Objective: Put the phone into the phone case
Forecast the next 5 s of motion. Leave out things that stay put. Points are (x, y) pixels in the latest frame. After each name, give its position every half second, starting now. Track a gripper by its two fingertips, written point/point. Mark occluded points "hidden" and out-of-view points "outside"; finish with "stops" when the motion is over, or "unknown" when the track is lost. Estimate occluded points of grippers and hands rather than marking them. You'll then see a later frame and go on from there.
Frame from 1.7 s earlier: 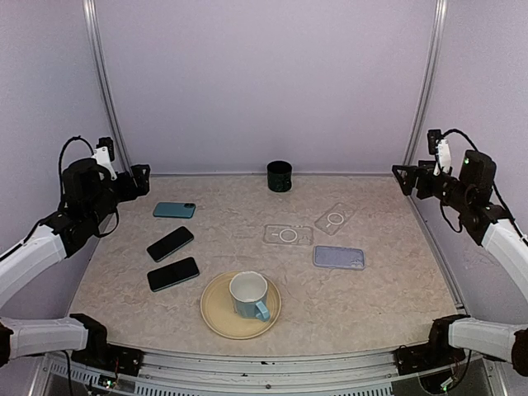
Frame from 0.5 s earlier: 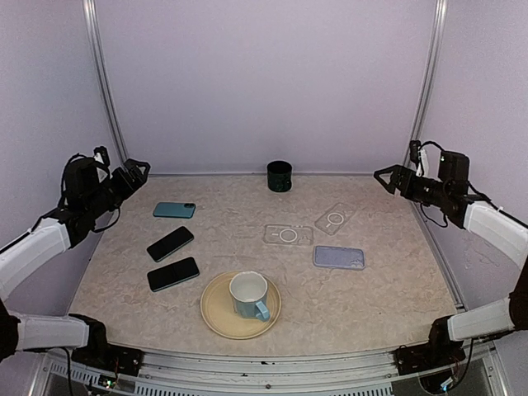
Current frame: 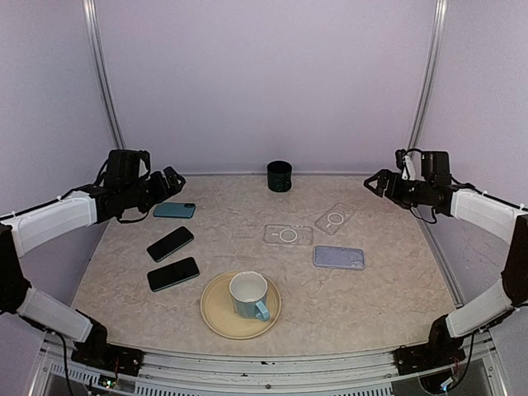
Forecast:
robot's left gripper: (160, 195)/(184, 180) (183, 210)/(212, 206) (172, 219)/(202, 219) (175, 210)/(203, 222) (164, 219)/(189, 230) (168, 230)/(190, 242) (169, 233)/(191, 244) (168, 230)/(188, 240) (169, 231)/(189, 240) stops
robot's right gripper: (365, 183)/(385, 193) (347, 205)/(373, 209) (347, 221)/(373, 221) (347, 223)/(373, 222) (343, 222)/(369, 221) stops

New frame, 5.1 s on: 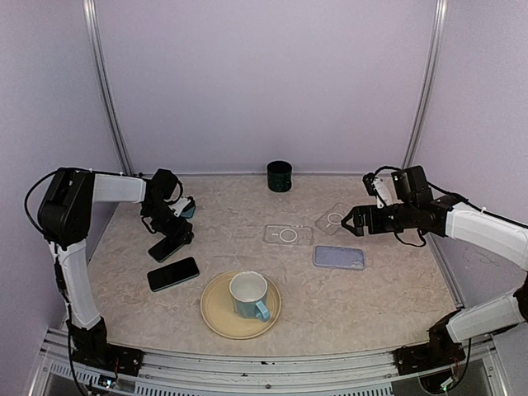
black phone: (171, 244) (180, 240) (190, 236) (193, 234) (194, 235) (194, 236) (199, 235) (212, 229) (234, 222) (260, 223) (286, 224)
robot's left gripper: (172, 234)/(190, 242) (186, 227)/(204, 232) (193, 223)/(214, 229) (192, 224)/(215, 234) (192, 227)/(210, 235) (193, 227)/(209, 234) (196, 225)/(212, 234) (211, 214)/(227, 224) (236, 208)/(251, 220) (270, 205)/(285, 221) (288, 210)/(303, 228)
robot's right gripper: (342, 223)/(368, 221) (342, 227)/(368, 224) (341, 229)/(366, 226) (340, 229)/(365, 226) (340, 229)/(365, 226) (339, 229)/(364, 226) (336, 231)/(361, 229) (327, 228)/(350, 228) (314, 220)/(335, 221) (306, 212)/(326, 215) (303, 212)/(324, 216)

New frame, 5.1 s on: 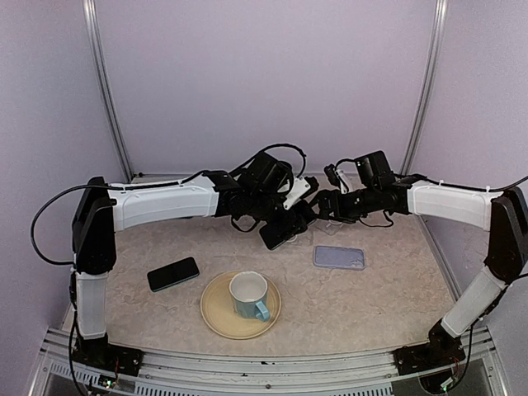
black phone: (288, 224) (297, 229) (306, 234) (308, 236) (312, 239) (314, 241) (318, 244) (321, 245) (320, 245) stops
robot's left gripper: (290, 210)/(304, 229) (298, 214)/(313, 234) (308, 218)/(322, 240) (311, 220)/(325, 241) (314, 222)/(328, 244) (317, 224)/(330, 247) (320, 227)/(333, 249) (325, 228)/(339, 251) (322, 227)/(335, 250) stops
robot's right gripper: (303, 212)/(324, 216) (305, 212)/(326, 216) (312, 216)/(335, 218) (315, 217)/(338, 218) (316, 218)/(338, 219) (321, 216)/(342, 218) (324, 213)/(343, 217) (324, 214)/(340, 220) (325, 216)/(340, 221) (326, 225)/(335, 228) (327, 233)/(328, 233)

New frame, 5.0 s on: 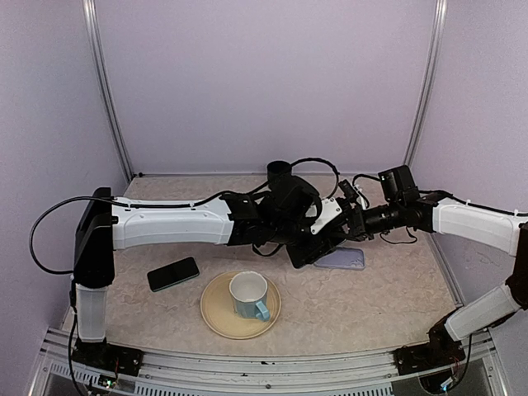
black phone: (317, 243) (319, 239) (334, 224) (346, 213) (347, 203) (342, 195) (334, 197) (330, 199) (329, 199) (327, 208) (326, 205)
robot's left gripper: (319, 226)/(333, 249) (318, 226)/(334, 251) (311, 216)/(333, 244) (289, 200)/(317, 216) (293, 201)/(310, 199) (306, 208)/(316, 202) (313, 203)/(317, 198) (317, 204)/(318, 202) (317, 201)/(318, 201) (315, 210)/(315, 209) (315, 206)/(316, 205)
robot's right gripper: (327, 233)/(328, 233) (328, 232)/(330, 232) (345, 215)/(346, 216) (357, 207)/(358, 207) (362, 197)/(364, 197) (360, 189)/(360, 189) (349, 194)/(349, 194) (347, 196)/(347, 195) (347, 195)/(346, 195) (341, 201)/(348, 201) (345, 208)/(361, 213)

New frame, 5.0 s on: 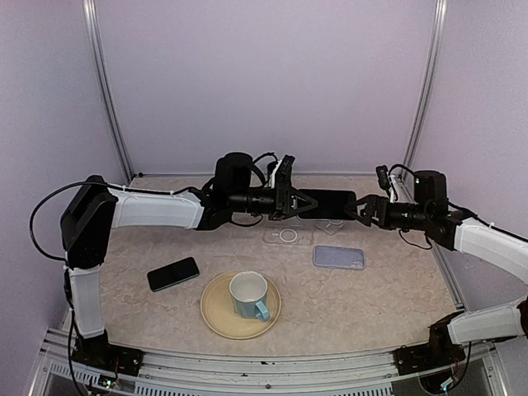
black phone: (326, 205) (327, 222) (329, 231) (331, 240) (333, 243) (334, 245) (335, 248) stops
robot's left gripper: (315, 206)/(316, 205) (318, 223)/(319, 222) (322, 232)/(323, 231) (324, 239)/(324, 239) (326, 242)/(327, 241) (327, 245)/(328, 244) (327, 248)/(328, 247) (328, 246)/(329, 245) (327, 248)/(328, 247) stops
robot's right gripper: (345, 208)/(361, 213) (354, 217)/(374, 225) (357, 229)/(377, 237) (353, 234)/(373, 243) (352, 241)/(371, 249) (349, 248)/(369, 257) (348, 249)/(367, 258) (346, 248)/(364, 257) (344, 249)/(362, 257) stops

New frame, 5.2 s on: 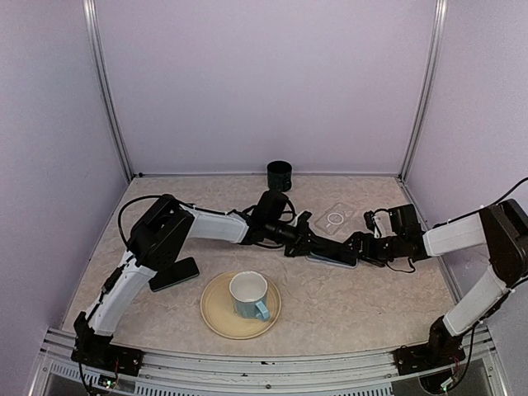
black phone: (332, 250) (330, 252) (329, 253) (328, 253) (327, 254) stops
lavender phone case: (332, 256) (330, 257) (328, 258) (327, 258) (326, 259) stops
robot's left gripper: (323, 251)/(324, 250) (320, 254)/(321, 252) (320, 253)/(321, 252) (320, 253)/(321, 252) (320, 254)/(321, 252) (317, 257)/(317, 256) stops
robot's right gripper: (339, 249)/(359, 256) (338, 247)/(357, 254) (336, 250)/(356, 256) (332, 249)/(353, 255) (329, 247)/(350, 253) (327, 247)/(348, 252) (326, 247)/(347, 253) (326, 246)/(347, 253) (327, 246)/(346, 253) (331, 243)/(349, 251) (336, 244)/(354, 253)

